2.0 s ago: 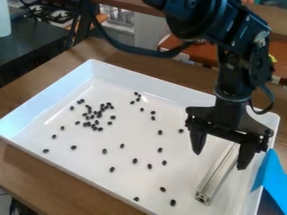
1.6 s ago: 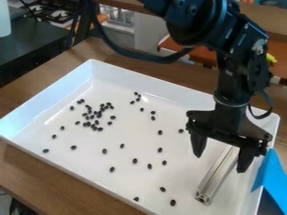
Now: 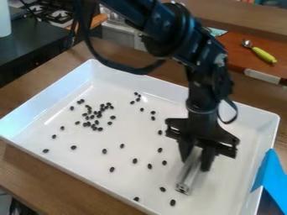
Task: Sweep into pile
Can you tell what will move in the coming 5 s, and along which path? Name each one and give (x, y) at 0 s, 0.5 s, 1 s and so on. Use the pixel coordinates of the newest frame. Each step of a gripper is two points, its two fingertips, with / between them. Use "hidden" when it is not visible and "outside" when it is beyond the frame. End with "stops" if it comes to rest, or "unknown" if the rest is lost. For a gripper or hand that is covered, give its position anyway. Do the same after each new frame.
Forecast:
aluminium extrusion bar: (196, 158) (162, 149) (127, 139) (98, 129) (66, 120) (71, 105) (122, 109) (148, 133) (174, 157) (199, 181) (192, 186)
black beans: (110, 128) (107, 127) (103, 125) (93, 122) (80, 119) stops
black robot gripper: (185, 162)/(204, 171) (151, 152)/(169, 160) (117, 142)/(135, 149) (88, 131)/(105, 138) (56, 121)/(72, 129) (60, 103)/(77, 111) (111, 111)/(130, 116) (136, 136)/(158, 142) (162, 162)/(185, 169) (188, 187)/(212, 195) (179, 189)/(203, 197)

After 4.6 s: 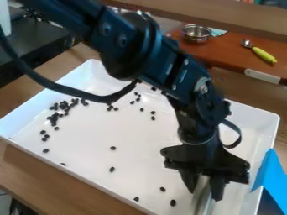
aluminium extrusion bar: (204, 185) (184, 183) (146, 167) (108, 155) (77, 145) (53, 133) (53, 125) (103, 112) (168, 113) (170, 125) (165, 121)
black beans: (80, 120) (80, 120) (78, 120) (70, 121) (65, 122) (62, 120) stops
white tray: (146, 139) (146, 139) (146, 139) (142, 143) (139, 145) stops
black robot gripper: (193, 193)/(217, 200) (172, 185)/(195, 193) (133, 167)/(154, 174) (96, 155)/(115, 163) (66, 144)/(83, 153) (42, 131)/(58, 141) (41, 123)/(58, 133) (91, 113)/(111, 120) (157, 118)/(177, 122) (160, 129)/(179, 133) (154, 125)/(173, 129)

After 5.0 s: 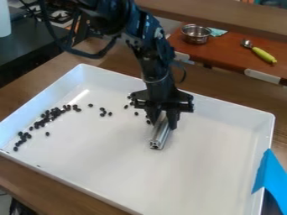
aluminium extrusion bar: (165, 121) (156, 118) (124, 109) (97, 104) (78, 112) (64, 121) (60, 128) (78, 136) (96, 145) (80, 144) (38, 139)
black beans: (62, 120) (62, 119) (60, 118) (54, 116) (49, 118) (44, 120) (39, 122) (39, 123) (39, 123) (38, 124) (32, 127)
white tray: (139, 145) (139, 145) (139, 145) (139, 145) (139, 145) (139, 145) (139, 145) (139, 145) (139, 145) (139, 145) (135, 149)
black robot gripper: (154, 125)/(173, 129) (145, 121)/(164, 126) (114, 112)/(132, 114) (87, 107)/(105, 109) (67, 115)/(87, 117) (53, 124)/(73, 124) (48, 130)/(70, 131) (66, 137)/(88, 140) (84, 145)/(105, 149) (68, 144)/(87, 151) (24, 137)/(44, 146)

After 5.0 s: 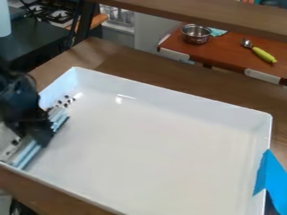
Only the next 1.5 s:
aluminium extrusion bar: (38, 139) (33, 131) (90, 132) (147, 132)
black robot gripper: (24, 137)/(44, 146) (18, 130)/(40, 139) (77, 134)/(99, 140) (137, 138)/(158, 142)

